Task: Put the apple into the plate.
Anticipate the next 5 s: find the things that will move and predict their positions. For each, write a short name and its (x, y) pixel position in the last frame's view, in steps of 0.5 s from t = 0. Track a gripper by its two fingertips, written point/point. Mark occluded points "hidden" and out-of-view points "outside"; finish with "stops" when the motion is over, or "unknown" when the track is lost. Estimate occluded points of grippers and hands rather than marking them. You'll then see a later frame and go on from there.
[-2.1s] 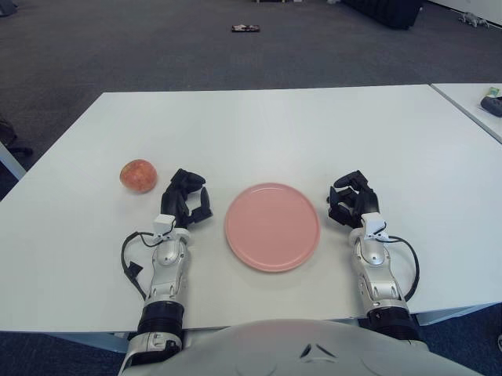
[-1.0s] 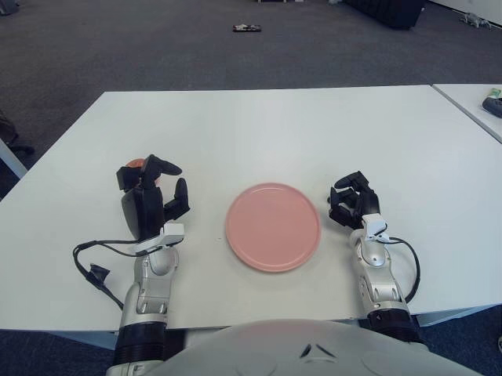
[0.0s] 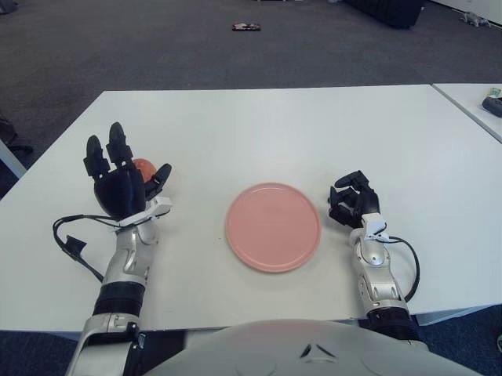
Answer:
left gripper: (169, 165)/(117, 123) (163, 177)/(115, 132) (169, 179)/(125, 133) (169, 180)/(129, 136) (169, 178)/(131, 134) (167, 174)/(134, 136) (165, 174)/(144, 146) (163, 176)/(149, 150) stops

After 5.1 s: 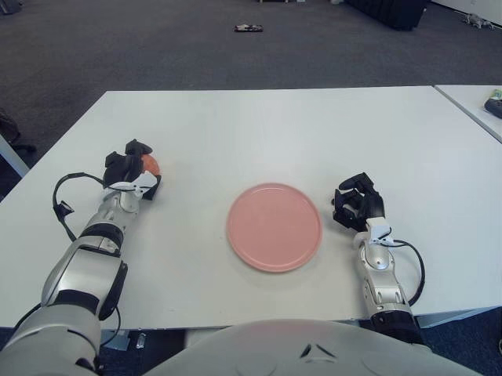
red apple: (142, 170) (144, 169) (152, 168) (162, 170) (172, 175) (184, 188) (193, 190) stops
left gripper: (160, 176)/(151, 150) (162, 176)/(154, 150) (169, 176)/(167, 151) (183, 170)/(183, 154) (197, 163)/(200, 156) (210, 161)/(214, 155) (214, 162)/(218, 157) (207, 170)/(212, 158) (203, 184)/(208, 154) (206, 199)/(216, 150) (207, 208)/(219, 150)

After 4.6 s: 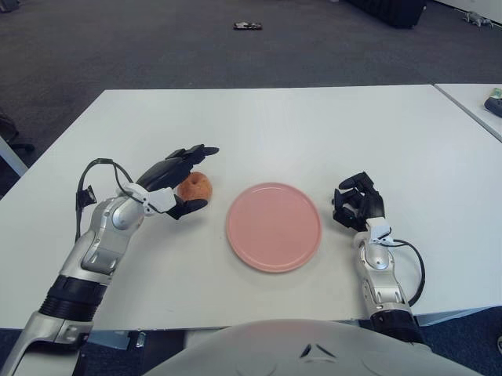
red apple: (195, 189) (195, 190) (192, 187) (190, 181) (189, 175) stops
left gripper: (207, 202)/(218, 150) (207, 209)/(220, 150) (208, 206)/(221, 152) (206, 197)/(218, 148) (205, 189)/(213, 142) (201, 187)/(210, 143) (195, 189)/(209, 148) (192, 190)/(207, 158) (191, 189)/(208, 164) stops

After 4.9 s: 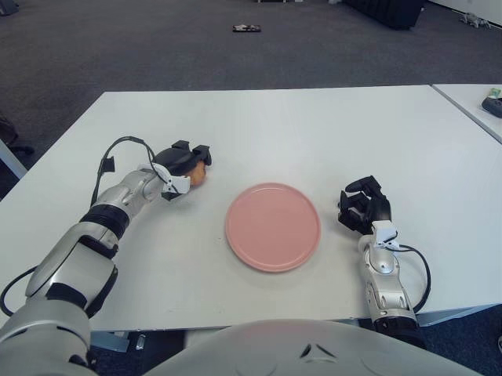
red apple: (188, 171) (187, 171) (192, 173) (207, 159) (228, 159) (262, 182) (271, 204) (273, 208) stops
left gripper: (189, 186)/(209, 164) (188, 188)/(208, 164) (193, 189)/(213, 165) (208, 176)/(228, 149) (227, 178)/(250, 149) (256, 200)/(287, 176) (262, 221)/(291, 219) (264, 225)/(291, 228) (267, 225)/(294, 228) (268, 226)/(294, 227) (272, 226)/(299, 212)

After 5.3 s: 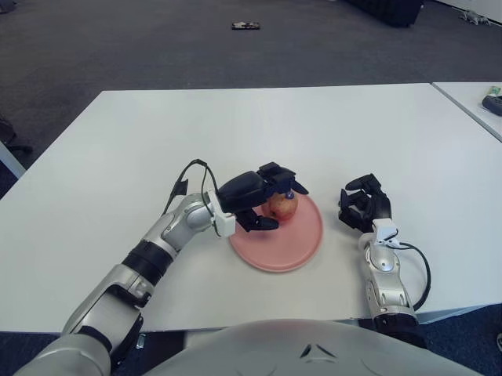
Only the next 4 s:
red apple: (280, 205) (293, 211) (302, 213) (297, 211) (284, 206) (280, 205) stops
left gripper: (278, 224)/(307, 193) (267, 200)/(291, 148) (247, 194)/(264, 122) (221, 181)/(223, 117) (197, 186)/(193, 139) (203, 187)/(193, 158) (208, 176)/(207, 165) (213, 175)/(213, 169) (217, 178)/(217, 172)

